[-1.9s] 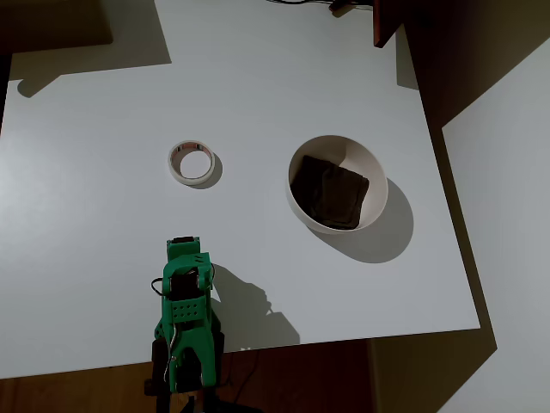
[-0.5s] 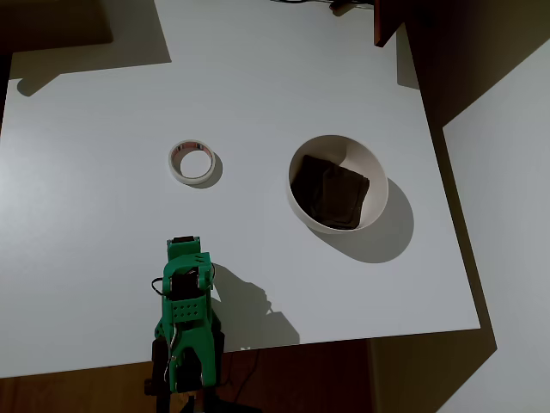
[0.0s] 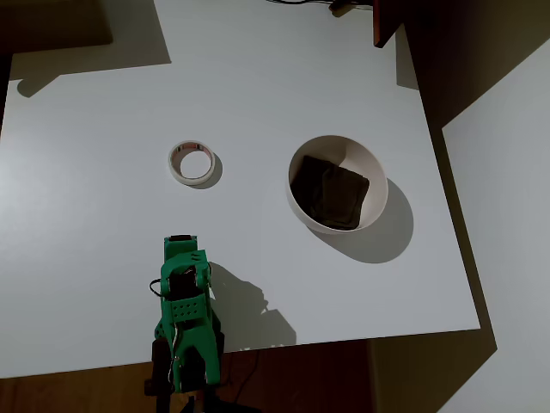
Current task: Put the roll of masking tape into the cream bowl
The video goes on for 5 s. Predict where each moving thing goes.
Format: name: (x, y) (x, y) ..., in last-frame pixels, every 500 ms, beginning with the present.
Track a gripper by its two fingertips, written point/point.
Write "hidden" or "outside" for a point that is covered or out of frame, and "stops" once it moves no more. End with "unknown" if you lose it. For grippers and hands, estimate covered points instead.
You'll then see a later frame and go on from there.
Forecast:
roll of masking tape: (192, 163) (192, 163) (192, 163) (192, 163) (192, 163) (192, 163) (192, 163) (192, 163) (191, 160) (190, 157) (190, 148)
gripper: (182, 242)/(182, 242) (184, 225)/(184, 225) (183, 195)/(183, 195) (205, 181)/(205, 181) (193, 175)/(193, 175) (199, 173)/(200, 164) (193, 177)/(195, 161) (187, 181)/(189, 168) (185, 183)/(187, 173) (183, 178)/(184, 175) (187, 172)/(187, 169)

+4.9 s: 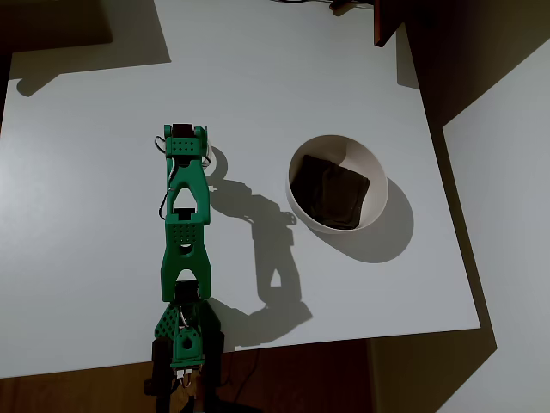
roll of masking tape: (189, 154) (193, 126) (215, 116) (256, 122) (328, 149) (358, 180) (351, 193) (342, 182) (338, 191) stops
gripper: (186, 172)/(187, 169) (188, 151)/(189, 148) (210, 141)/(211, 137) (246, 149)/(248, 145) (318, 171)/(320, 168) (345, 203)/(348, 200) (337, 209)/(339, 207) (331, 195)/(333, 192) (332, 194)/(340, 187) (324, 172)/(324, 172) (228, 149)/(228, 149)

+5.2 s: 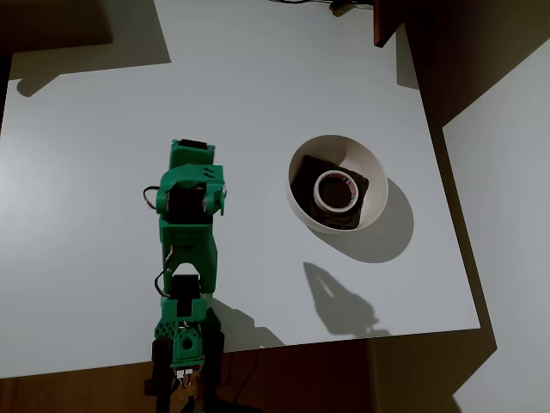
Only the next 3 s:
gripper: (194, 152)/(194, 152) (172, 189)/(172, 189) (179, 214)/(179, 214) (185, 232)/(185, 232) (186, 244)/(186, 244) stops

